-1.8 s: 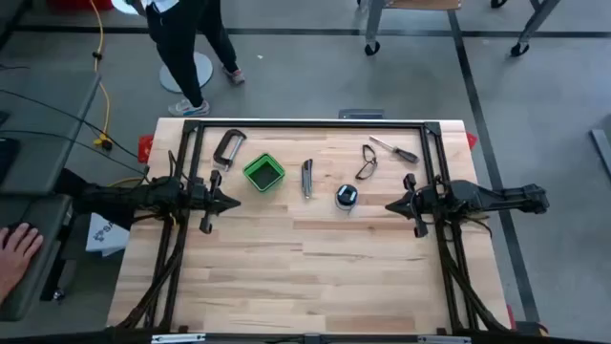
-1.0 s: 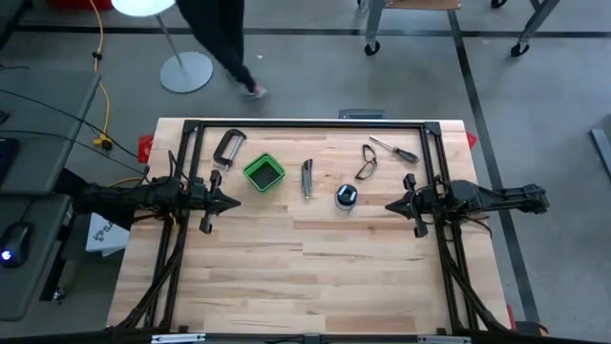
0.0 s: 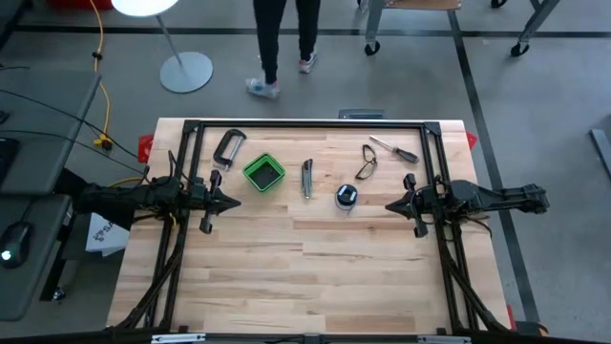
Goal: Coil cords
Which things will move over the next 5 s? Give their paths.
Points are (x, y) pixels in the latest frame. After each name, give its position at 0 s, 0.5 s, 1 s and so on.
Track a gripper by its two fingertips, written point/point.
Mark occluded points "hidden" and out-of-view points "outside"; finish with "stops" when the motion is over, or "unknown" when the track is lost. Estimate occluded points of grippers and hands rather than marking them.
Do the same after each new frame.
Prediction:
robot's left gripper: (240, 205)/(240, 205) (240, 205)/(240, 205) (240, 205)/(240, 205) (240, 205)/(240, 205) (240, 205)/(240, 205) (240, 204)/(240, 204) (201, 145)/(201, 145) (270, 162)/(271, 166) (287, 185)/(295, 185) (299, 191)/(307, 191) (298, 192)/(306, 192)
robot's right gripper: (385, 208)/(385, 208) (385, 208)/(385, 208) (385, 208)/(385, 208) (448, 149)/(448, 149) (408, 142)/(408, 142) (395, 131)/(395, 131) (393, 131)/(393, 131) (363, 159)/(364, 158) (365, 188)/(372, 188) (354, 188)/(361, 191) (343, 189)/(349, 192)

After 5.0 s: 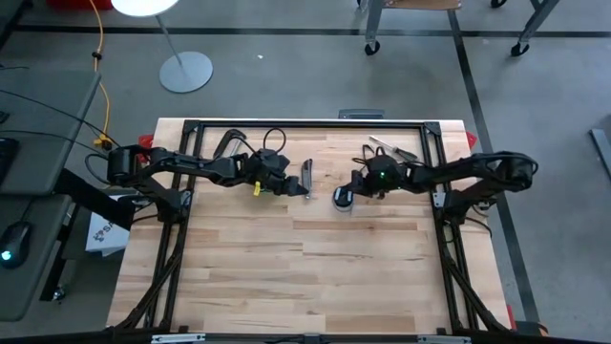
black spool of blue wire: (343, 198) (339, 175) (334, 152) (330, 129) (318, 129) (305, 129) (302, 131) (303, 132) (297, 132) (296, 130) (300, 137)
thin blue wire: (342, 203) (339, 179) (335, 155) (332, 131) (321, 131) (309, 131) (305, 132) stops
robot's left gripper: (298, 192)/(306, 192) (299, 193)/(306, 194) (305, 158)/(301, 156) (283, 126)/(280, 131) (286, 131)/(281, 141) (291, 135)/(289, 148) (295, 138)/(294, 148) (294, 141)/(294, 141) (286, 153)/(286, 153) (287, 135)/(287, 135) (291, 139)/(291, 139)
robot's right gripper: (343, 189)/(349, 192) (340, 200)/(341, 201) (337, 180)/(337, 180) (337, 128)/(337, 128) (322, 126)/(322, 126) (313, 129)/(313, 129) (310, 131)/(310, 131) (309, 133)/(309, 133) (327, 137)/(329, 127) (316, 146)/(318, 137) (316, 147)/(316, 147)

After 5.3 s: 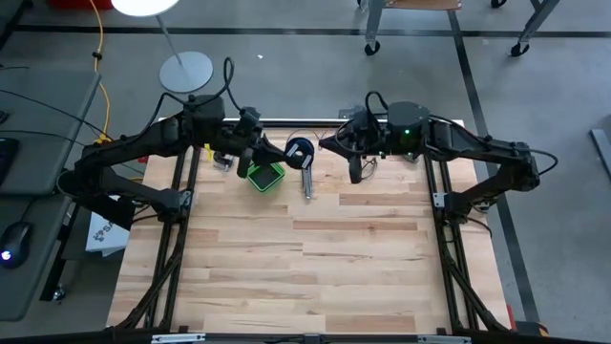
black spool of blue wire: (299, 153) (303, 177) (298, 213) (297, 195) (297, 195) (297, 195) (286, 198) (258, 207) (265, 210) (274, 210) (274, 210)
thin blue wire: (305, 142) (304, 164) (304, 211) (289, 199) (289, 199) (289, 199) (284, 188) (273, 163) (275, 131) (283, 100) (274, 93)
robot's left gripper: (288, 158)/(288, 158) (291, 169)/(290, 170) (290, 162)/(287, 168) (279, 181)/(281, 190) (278, 197)/(284, 203) (278, 202)/(285, 207) (286, 202)/(286, 202) (284, 140)/(284, 140) (283, 94)/(283, 94) (281, 54)/(281, 54) (264, 11)/(264, 11)
robot's right gripper: (319, 143)/(319, 143) (318, 129)/(318, 129) (325, 122)/(325, 122) (340, 136)/(340, 136) (348, 137)/(353, 129) (348, 136)/(354, 127) (348, 136)/(354, 127) (350, 132)/(356, 122) (349, 139)/(354, 129) (322, 174)/(324, 166) (289, 181)/(292, 173)

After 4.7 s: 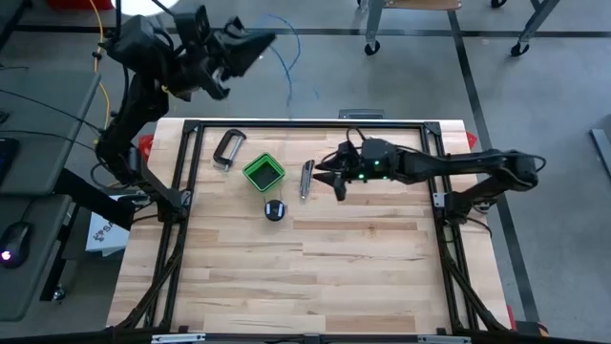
black spool of blue wire: (274, 210) (274, 210) (274, 210) (274, 210) (274, 210) (274, 210) (290, 205) (334, 194) (349, 186) (350, 194) (347, 203)
thin blue wire: (285, 91) (266, 95) (262, 96) (263, 96) (261, 95) (258, 92) (269, 106) (297, 143) (323, 141) (345, 133) (353, 136)
robot's left gripper: (275, 35)/(275, 35) (257, 4)/(257, 4) (249, 1)/(249, 1) (245, 0)/(245, 0) outside outside (242, 5)/(242, 5) (247, 98)/(253, 104) (261, 163)/(268, 171) (262, 213)/(268, 220) (281, 219)/(287, 225)
robot's right gripper: (311, 177)/(313, 169) (277, 183)/(280, 175) (260, 193)/(263, 185) (264, 210)/(265, 201) (267, 221)/(266, 212) (266, 220)/(266, 214) (285, 188)/(285, 188) (320, 152)/(320, 152) (341, 124)/(341, 124) (380, 78)/(380, 78) (384, 52)/(384, 52)

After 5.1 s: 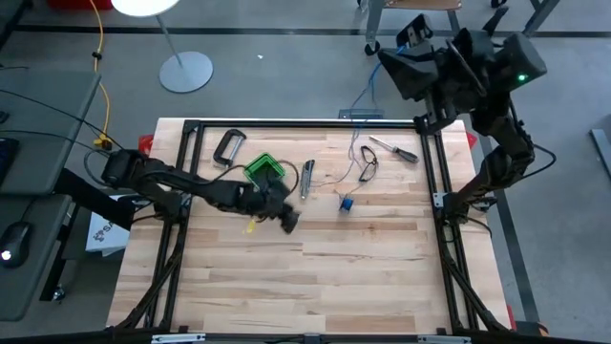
black spool of blue wire: (347, 204) (347, 204) (347, 204) (346, 204) (341, 206) (323, 210) (288, 209) (298, 201) (312, 184) (313, 173) (313, 173)
thin blue wire: (354, 137) (357, 137) (357, 137) (357, 137) (352, 142) (329, 167) (311, 171) (297, 156) (291, 147) stops
robot's left gripper: (293, 206)/(299, 212) (333, 201)/(337, 210) (344, 196)/(348, 205) (348, 202)/(348, 202) (341, 204)/(341, 204) (304, 169)/(304, 169) (282, 131)/(282, 131) (266, 94)/(266, 94) (242, 66)/(242, 66) (246, 61)/(246, 61) (244, 58)/(244, 58)
robot's right gripper: (379, 53)/(379, 53) (377, 54)/(377, 54) (372, 55)/(372, 55) (374, 52)/(374, 52) (370, 50)/(370, 47) (342, 86)/(346, 72) (331, 127)/(336, 115) (336, 168)/(339, 158) (338, 197)/(339, 187) (315, 189)/(319, 179) (310, 186)/(315, 176)

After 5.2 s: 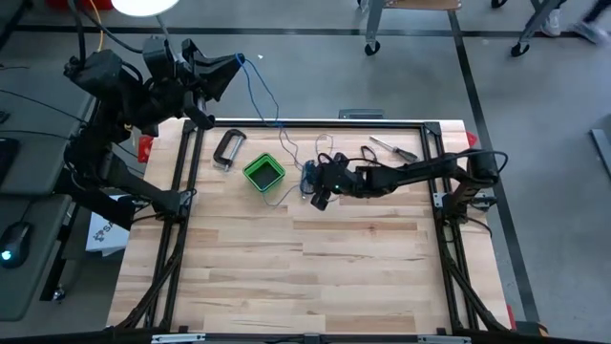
black spool of blue wire: (313, 173) (313, 173) (313, 173) (313, 173) (313, 173) (317, 182) (321, 193) (330, 200) (360, 212) (363, 208) (345, 203)
thin blue wire: (289, 143) (289, 143) (289, 143) (289, 143) (289, 143) (287, 144) (294, 155) (318, 173) (334, 177) stops
robot's left gripper: (244, 57)/(244, 57) (244, 56)/(244, 56) (243, 56)/(243, 56) (243, 56)/(243, 56) (243, 57)/(243, 57) (243, 56)/(243, 56) (230, 78)/(235, 83) (272, 159)/(279, 164) (281, 185)/(287, 188) (307, 166)/(309, 171) (306, 138)/(310, 146)
robot's right gripper: (310, 182)/(315, 173) (311, 181)/(313, 178) (310, 177)/(312, 175) (309, 182)/(315, 173) (308, 182)/(313, 175) (313, 179)/(313, 179) (322, 176)/(322, 176) (345, 145)/(345, 145) (380, 112)/(380, 112) (375, 97)/(375, 97) (378, 94)/(378, 94)

